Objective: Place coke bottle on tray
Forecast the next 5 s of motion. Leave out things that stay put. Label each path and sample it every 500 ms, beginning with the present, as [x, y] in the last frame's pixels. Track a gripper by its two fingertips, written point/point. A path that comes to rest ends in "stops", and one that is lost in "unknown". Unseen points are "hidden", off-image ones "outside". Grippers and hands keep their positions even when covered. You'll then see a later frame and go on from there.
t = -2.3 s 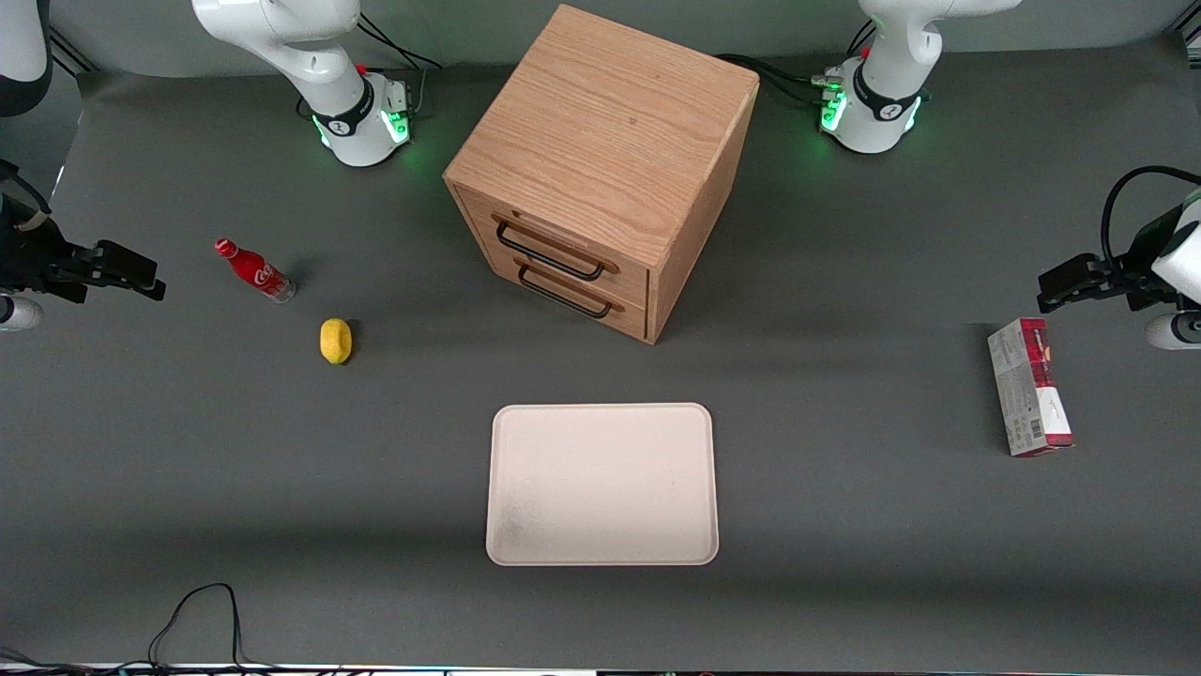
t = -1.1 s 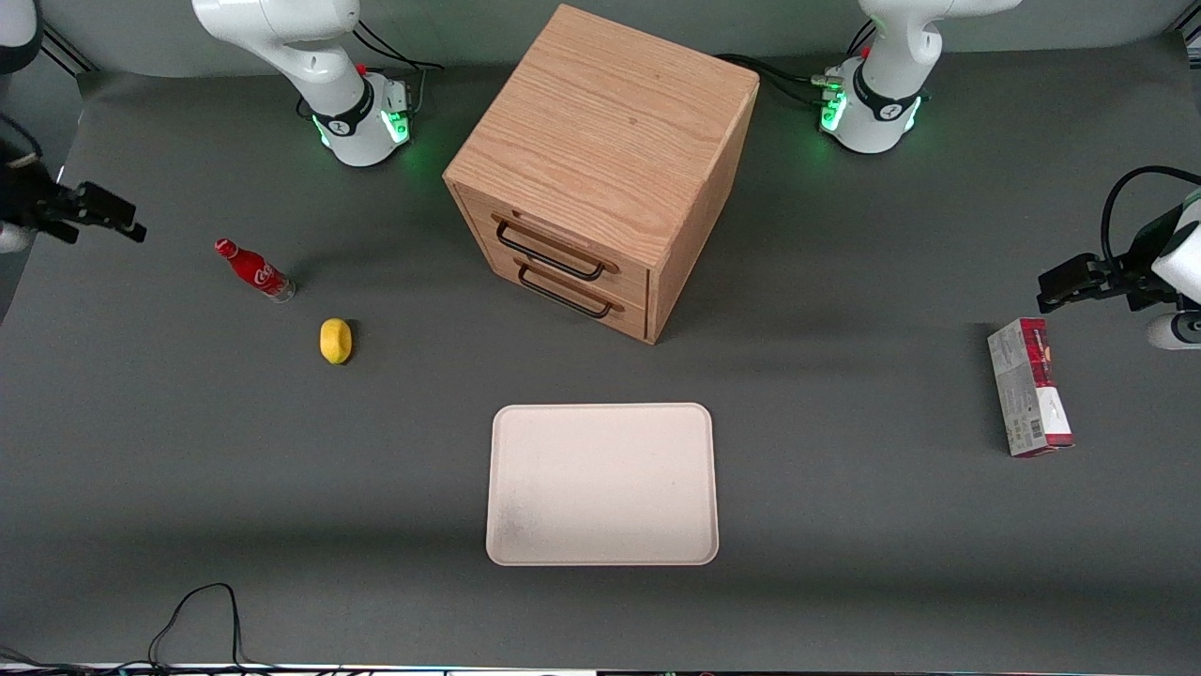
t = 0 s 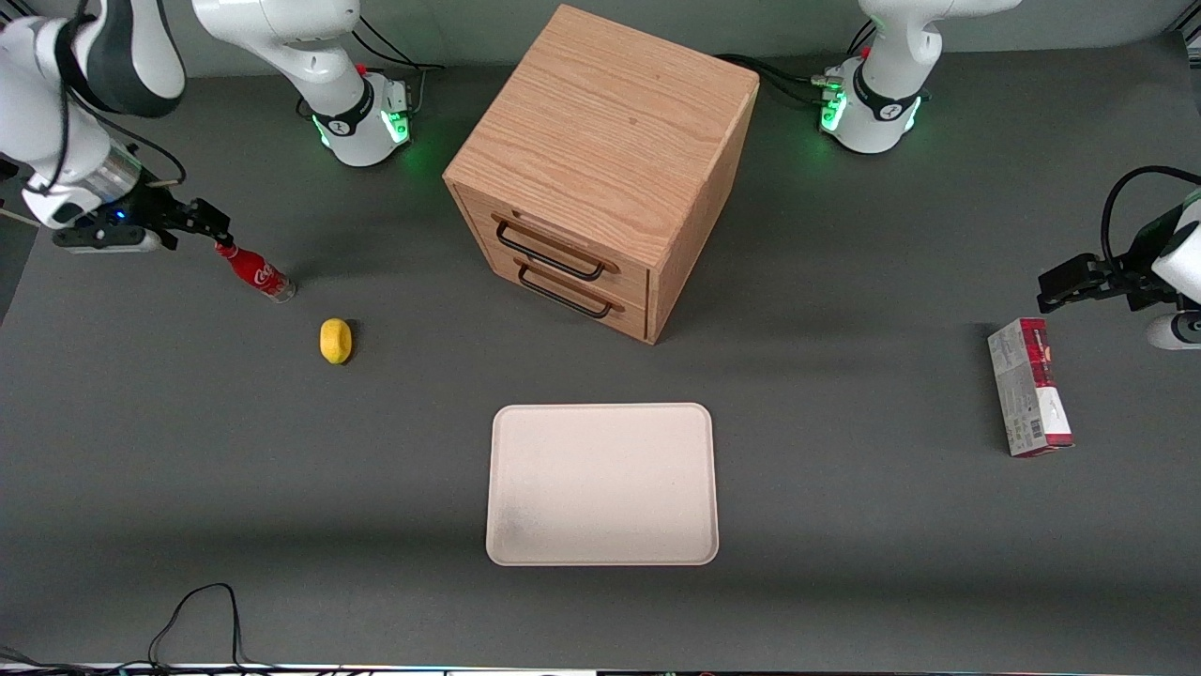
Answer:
red coke bottle: [255, 270] [255, 270] [253, 270] [238, 269] [223, 267] [201, 281] [175, 304] [227, 362] [410, 414] [498, 434] [513, 481]
gripper: [177, 246]/[228, 244] [203, 255]/[249, 253] [210, 253]/[255, 250] [227, 255]/[244, 254] [213, 255]/[230, 253] [99, 215]/[123, 211] [44, 218]/[72, 214] [191, 353]/[218, 344] [391, 413]/[414, 400] [468, 392]/[489, 377] [486, 467]/[505, 454]

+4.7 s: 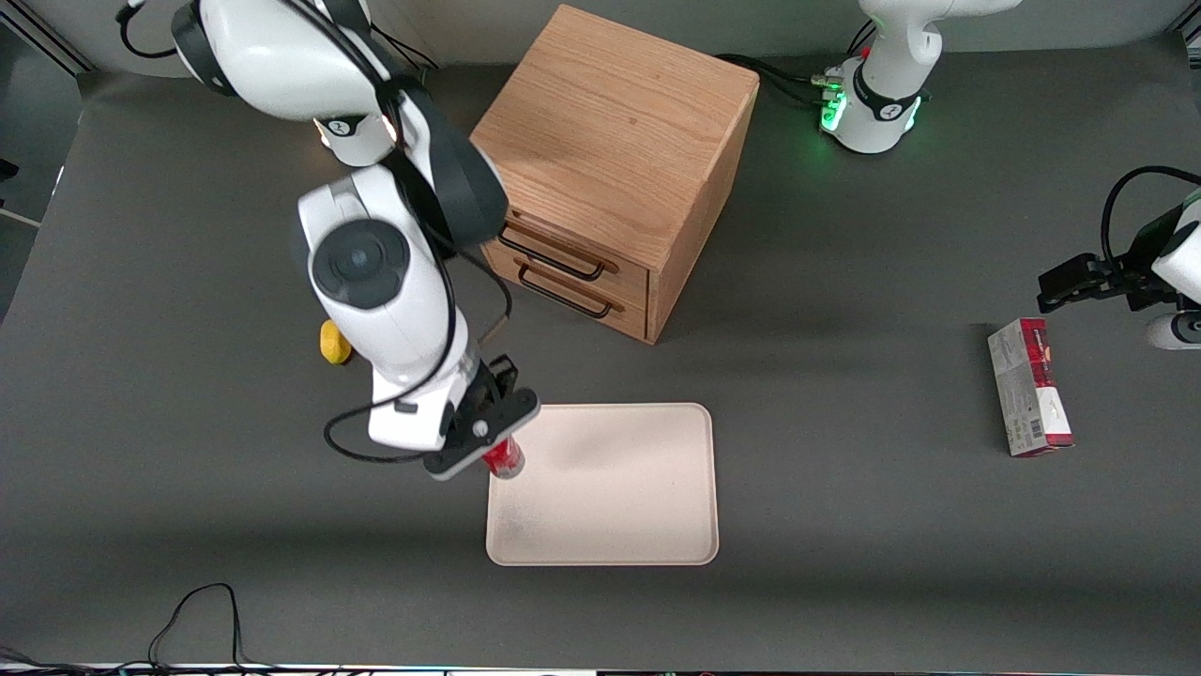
red coke bottle: [501, 454] [520, 497] stops
gripper: [470, 432]/[491, 418] [494, 481]/[512, 469] [498, 491]/[516, 479] [498, 490]/[515, 478] [487, 493]/[517, 472] [466, 492]/[519, 456] [400, 419]/[464, 379] [248, 388]/[324, 359] [127, 356]/[201, 342] [83, 320]/[157, 312] [85, 302]/[160, 295]

